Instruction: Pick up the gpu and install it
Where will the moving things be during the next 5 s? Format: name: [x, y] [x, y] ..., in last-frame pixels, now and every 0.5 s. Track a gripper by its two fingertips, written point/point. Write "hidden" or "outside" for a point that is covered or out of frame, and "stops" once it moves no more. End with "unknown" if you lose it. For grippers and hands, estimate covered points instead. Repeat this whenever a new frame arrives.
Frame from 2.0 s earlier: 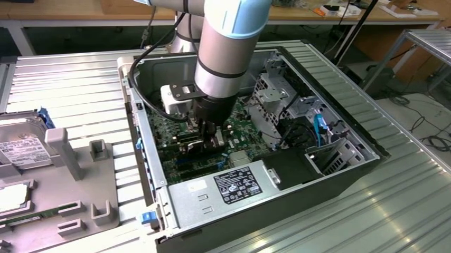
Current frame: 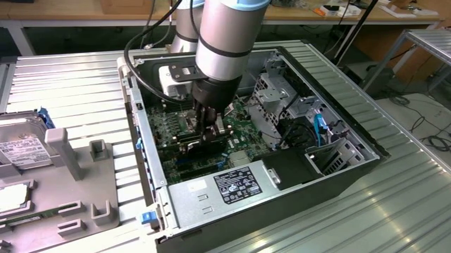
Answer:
gripper: [199, 129]/[205, 143] [201, 134]/[202, 137] [202, 136]/[202, 136] [202, 135]/[202, 136] [202, 135]/[202, 136] [202, 135]/[202, 135] [202, 135]/[202, 135] [201, 135]/[202, 135] [200, 135]/[200, 135] [199, 134]/[199, 135] [195, 133]/[195, 134]

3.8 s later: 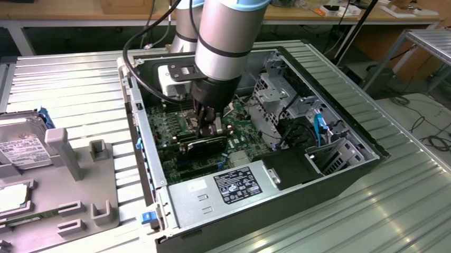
gripper: [201, 135]/[201, 135] [200, 135]/[200, 135] [196, 134]/[197, 134] [192, 133]/[192, 133] [183, 134]/[183, 134] [174, 134]/[174, 134] [167, 134]/[167, 134] [161, 134]/[161, 134] stops

